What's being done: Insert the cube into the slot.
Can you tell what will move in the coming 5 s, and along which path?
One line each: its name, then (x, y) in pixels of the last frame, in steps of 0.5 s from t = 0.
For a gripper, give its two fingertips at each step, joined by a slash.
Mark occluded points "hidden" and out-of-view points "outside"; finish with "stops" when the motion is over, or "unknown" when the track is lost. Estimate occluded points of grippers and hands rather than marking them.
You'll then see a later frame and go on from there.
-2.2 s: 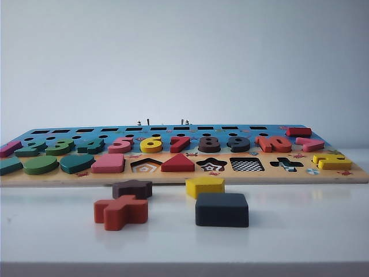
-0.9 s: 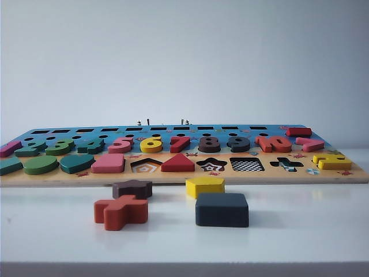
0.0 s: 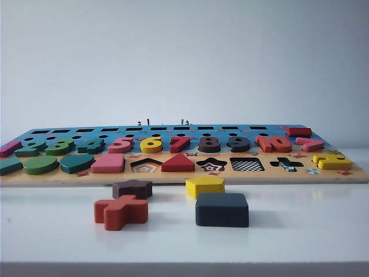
robot's right gripper: outside outside outside outside (218, 38)/(228, 62) (214, 163)/(224, 156) (217, 205)/(227, 187) (200, 226)/(212, 199) (203, 226)/(213, 202) (203, 225)/(212, 202) (206, 234)/(214, 212)

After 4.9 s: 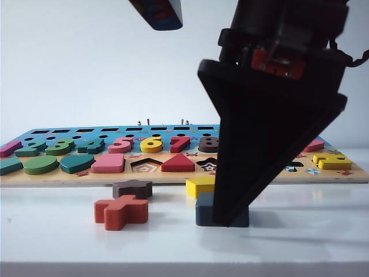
dark blue square block: (222, 209) (221, 209) (220, 206) (232, 175) (250, 130) (251, 128) (249, 135) (246, 147) (248, 150) (248, 155) (247, 156)
robot's right gripper: (205, 236)/(214, 211) (210, 230)/(216, 212) (209, 228)/(215, 212) (219, 178)/(222, 165) (258, 142)/(259, 130) (254, 139)/(252, 128) (254, 146)/(249, 135) (248, 162)/(243, 149) (251, 165)/(246, 153) (251, 169)/(246, 156) (249, 170)/(244, 157)

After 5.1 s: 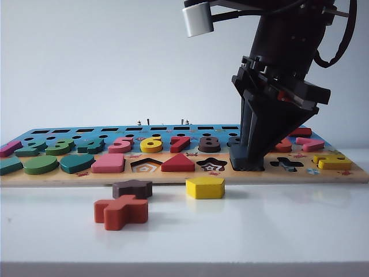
robot's left gripper: outside outside outside outside outside outside outside outside (9, 1)/(9, 1) (12, 30)/(12, 30) outside
robot's right gripper: (249, 170)/(244, 157) (248, 170)/(244, 157) (248, 170)/(244, 157) (249, 172)/(244, 155) (249, 173)/(244, 155) (237, 131)/(241, 118) (216, 84)/(233, 78) (212, 60)/(234, 58) (255, 17)/(280, 21) (356, 35)/outside outside

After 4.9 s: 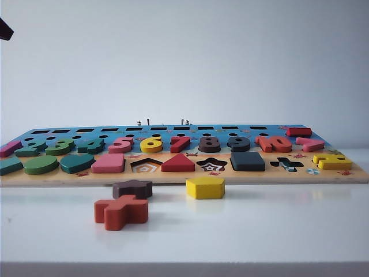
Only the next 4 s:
robot's left gripper: (2, 39)/(2, 39) outside outside outside outside outside stops

